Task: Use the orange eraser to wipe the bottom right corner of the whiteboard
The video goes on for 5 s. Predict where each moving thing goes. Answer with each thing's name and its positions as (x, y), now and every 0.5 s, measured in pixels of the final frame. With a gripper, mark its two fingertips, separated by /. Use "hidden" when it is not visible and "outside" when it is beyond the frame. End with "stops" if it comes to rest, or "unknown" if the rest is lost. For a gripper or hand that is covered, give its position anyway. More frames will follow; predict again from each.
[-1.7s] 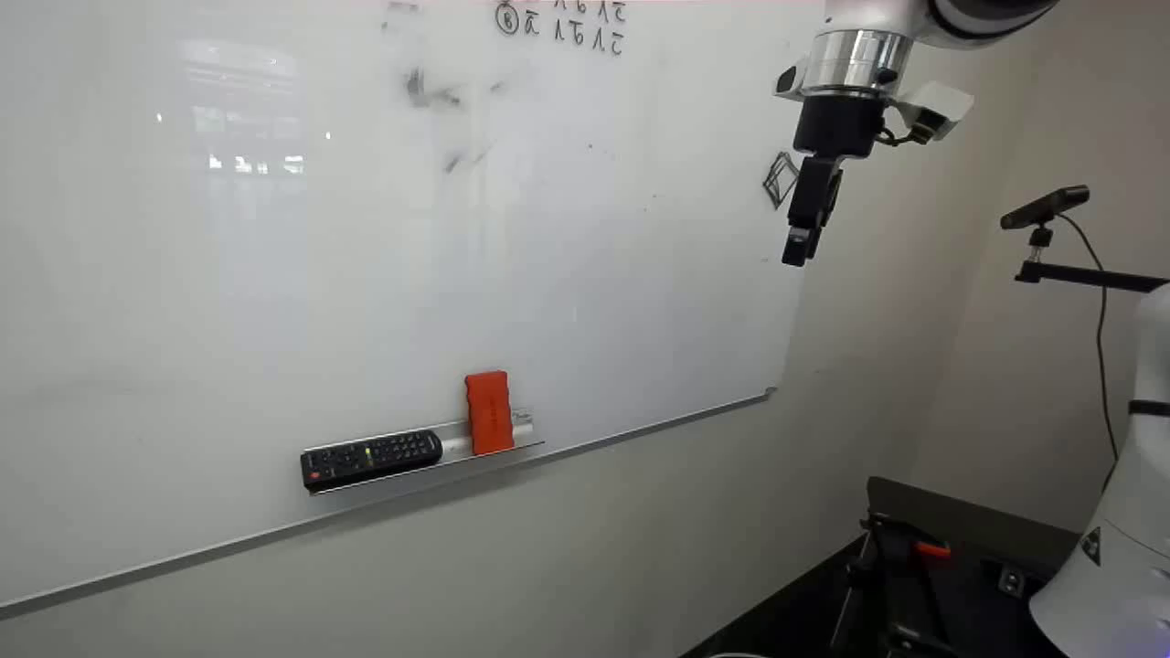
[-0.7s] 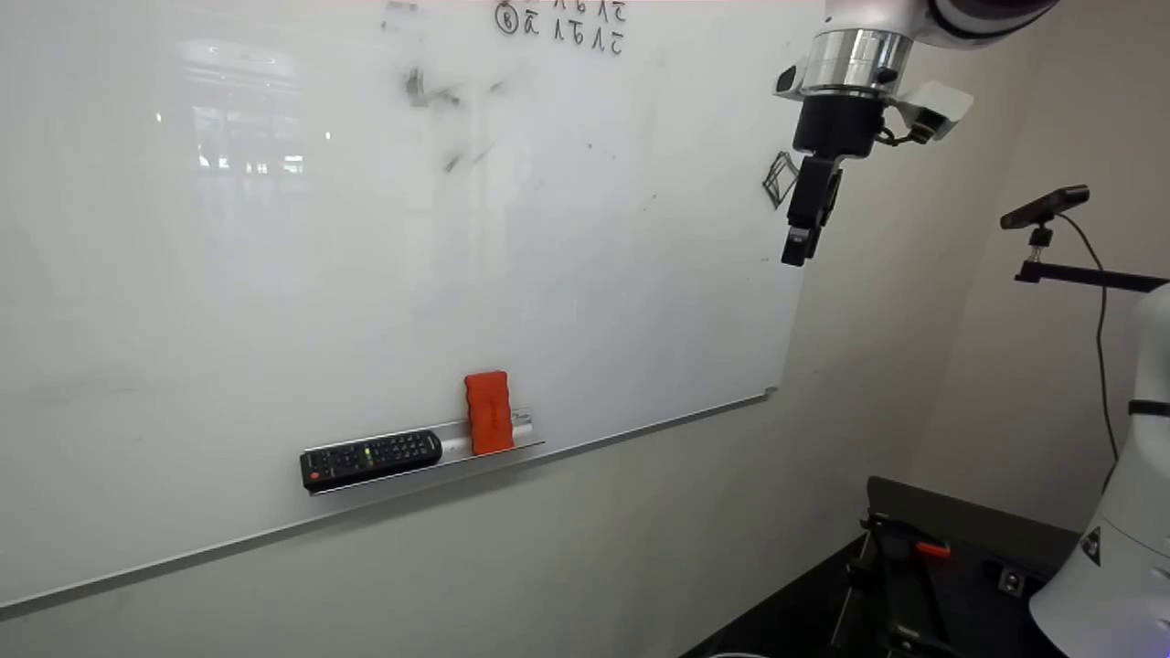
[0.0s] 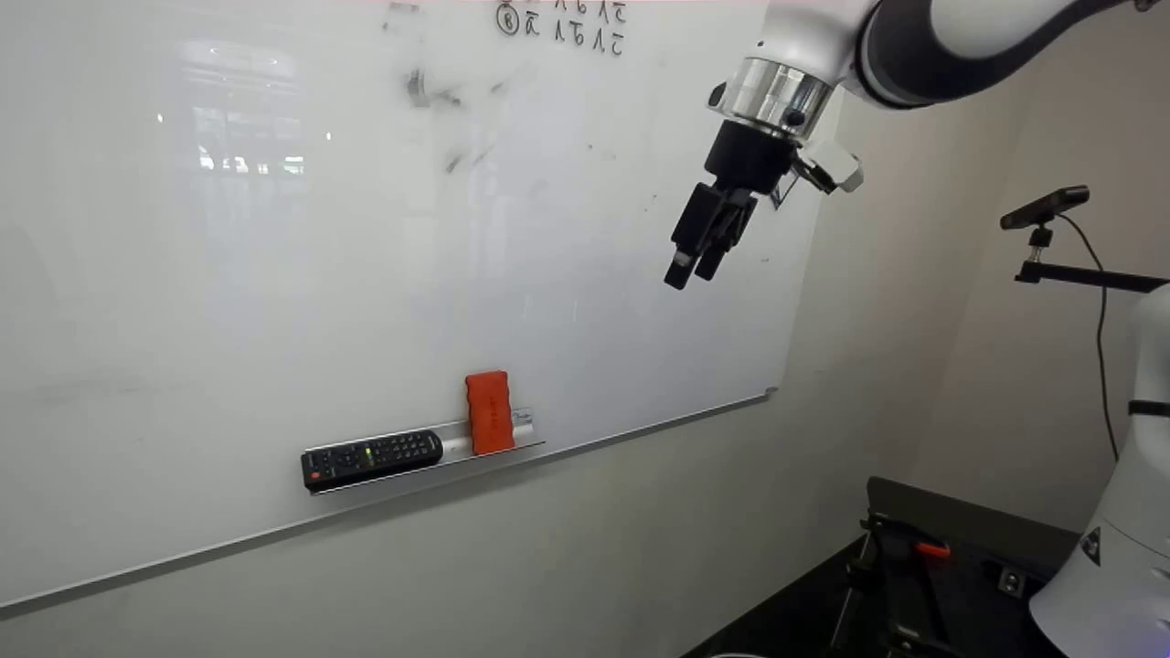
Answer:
gripper: (700, 274)/(675, 282) (685, 296)/(655, 306) (649, 313)/(608, 328) (608, 348)/(555, 362) (583, 362)/(526, 370) (580, 375)/(524, 383) (570, 371)/(513, 375) (564, 394)/(511, 405) (558, 399)/(505, 411) (550, 394)/(497, 404) (521, 390)/(466, 399)

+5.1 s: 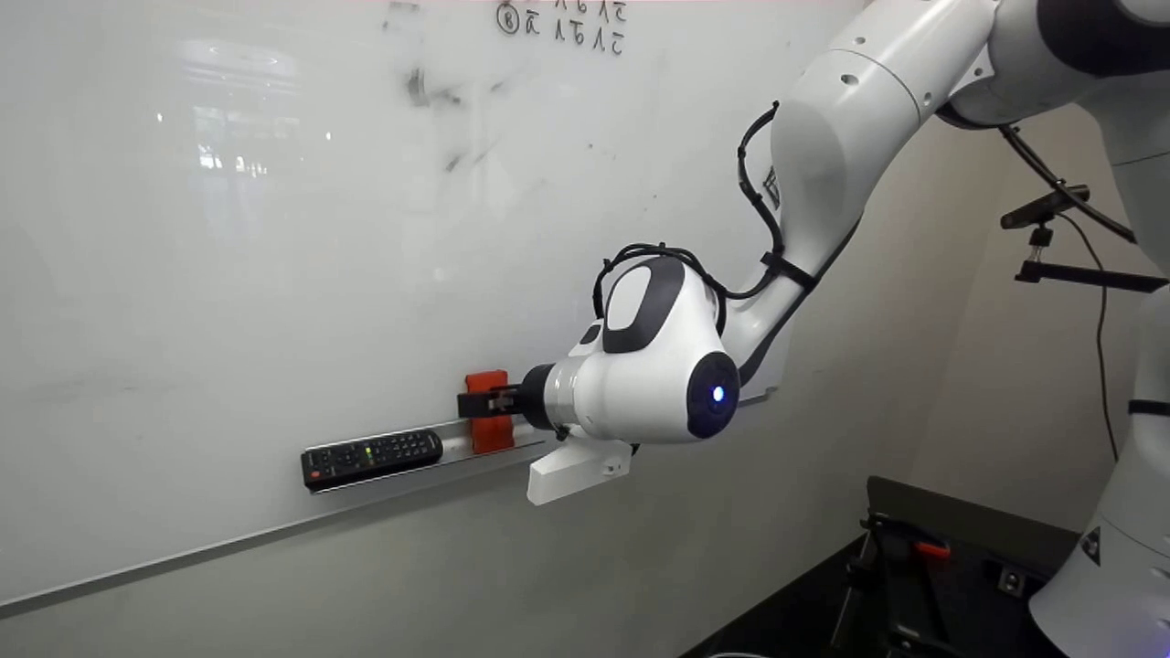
gripper: (520, 396)/(465, 406) (523, 399)/(468, 410) (524, 406)/(470, 418) (520, 407)/(466, 417) (519, 411)/(464, 422) (517, 413)/(461, 423) (513, 415)/(462, 424) (510, 416)/(463, 424) (509, 414)/(463, 422) (499, 414)/(467, 420) (499, 399)/(466, 404)

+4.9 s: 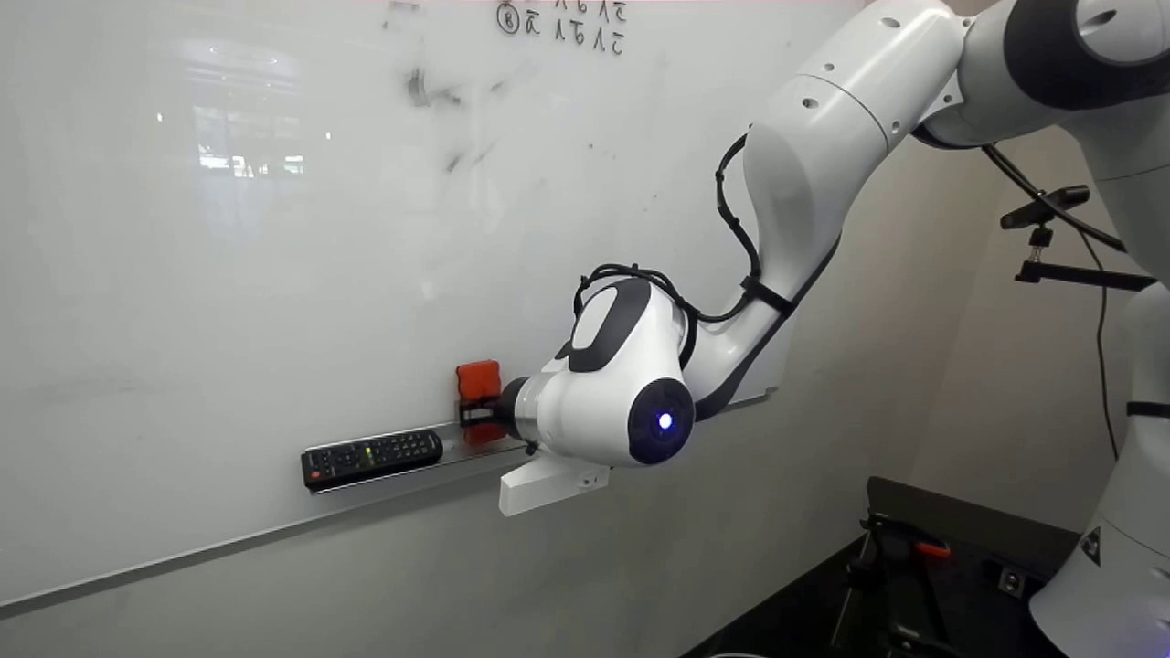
orange eraser: (481, 402) (530, 344) (579, 286) (626, 237) (668, 222) (712, 204) (760, 181) (774, 174) (784, 171) (787, 173) (777, 180)
gripper: (499, 405)/(465, 410) (527, 330)/(495, 332) (589, 246)/(561, 247) (631, 243)/(607, 248) (649, 242)/(625, 245) (731, 201)/(708, 202) (767, 184)/(750, 185) (775, 182)/(756, 183) (801, 170)/(779, 166) (796, 180)/(778, 175) (777, 189)/(766, 184)

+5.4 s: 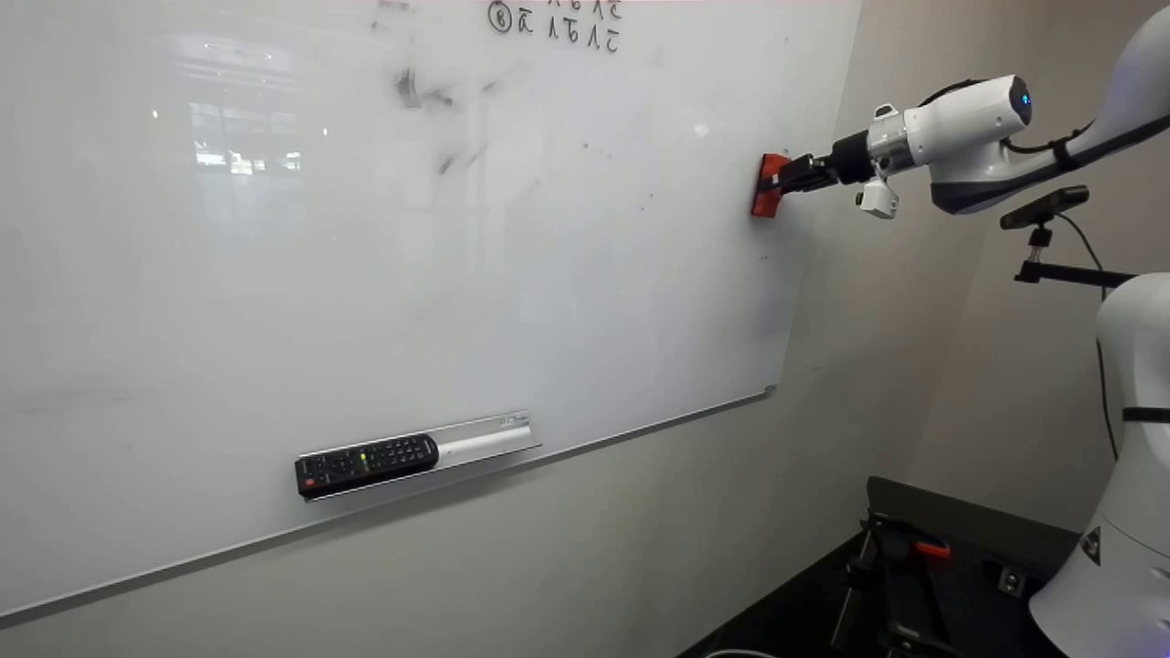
orange eraser: (770, 186) (783, 173) (811, 159) (794, 165) (768, 174) (725, 184) (700, 193) (692, 201) (645, 236) (619, 281) (612, 304)
gripper: (773, 190)/(762, 186) (788, 179)/(776, 174) (824, 161)/(810, 156) (813, 165)/(800, 160) (788, 175)/(775, 170) (727, 190)/(717, 186) (701, 202)/(691, 199) (698, 205)/(686, 201) (651, 242)/(632, 242) (629, 283)/(607, 288) (631, 286)/(609, 290)

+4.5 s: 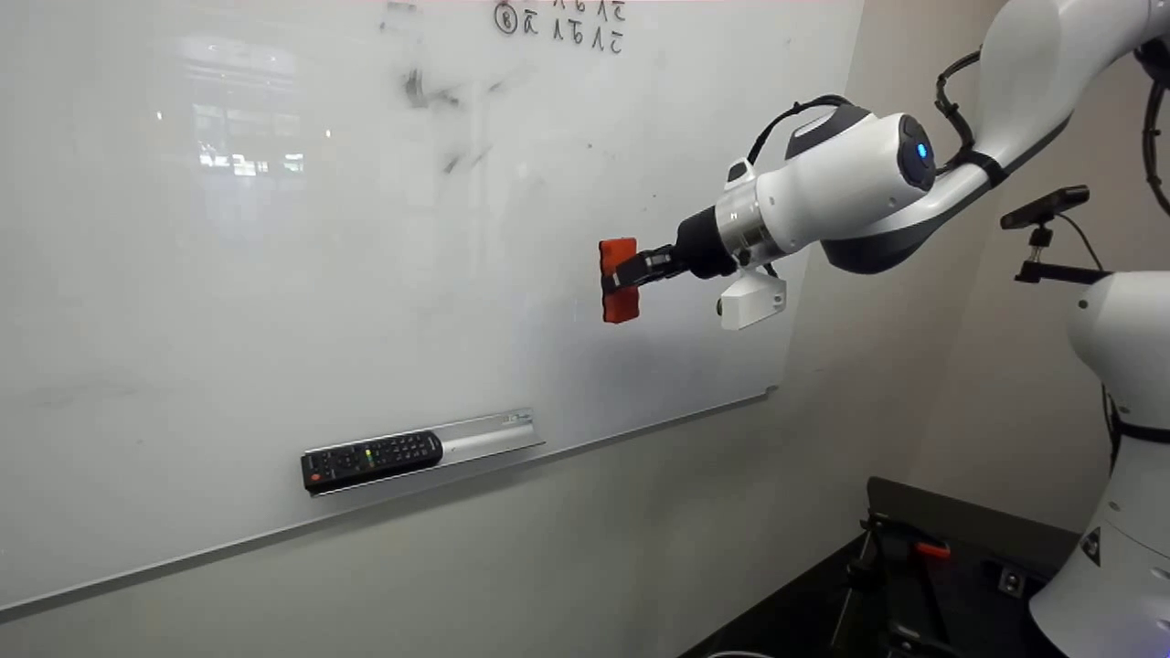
orange eraser: (620, 280) (613, 302) (605, 325) (592, 347) (590, 344) (586, 350) (576, 363) (551, 370) (515, 376) (496, 393) (493, 407)
gripper: (629, 283)/(607, 288) (631, 284)/(609, 288) (616, 331)/(587, 333) (607, 350)/(577, 354) (604, 345)/(576, 350) (601, 349)/(574, 356) (591, 364)/(562, 371) (566, 365)/(537, 375) (529, 369)/(501, 380) (511, 389)/(479, 396) (510, 405)/(478, 411)

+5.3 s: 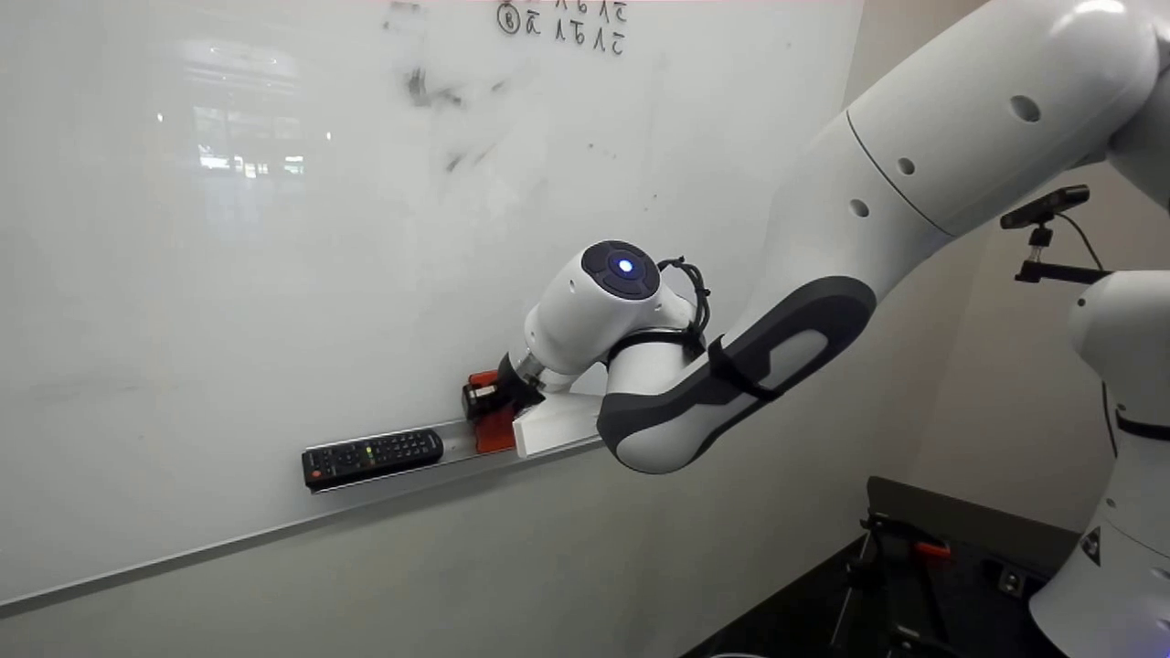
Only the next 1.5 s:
gripper: (510, 407)/(478, 415) (524, 395)/(469, 410) (537, 381)/(482, 401) (581, 339)/(535, 365)

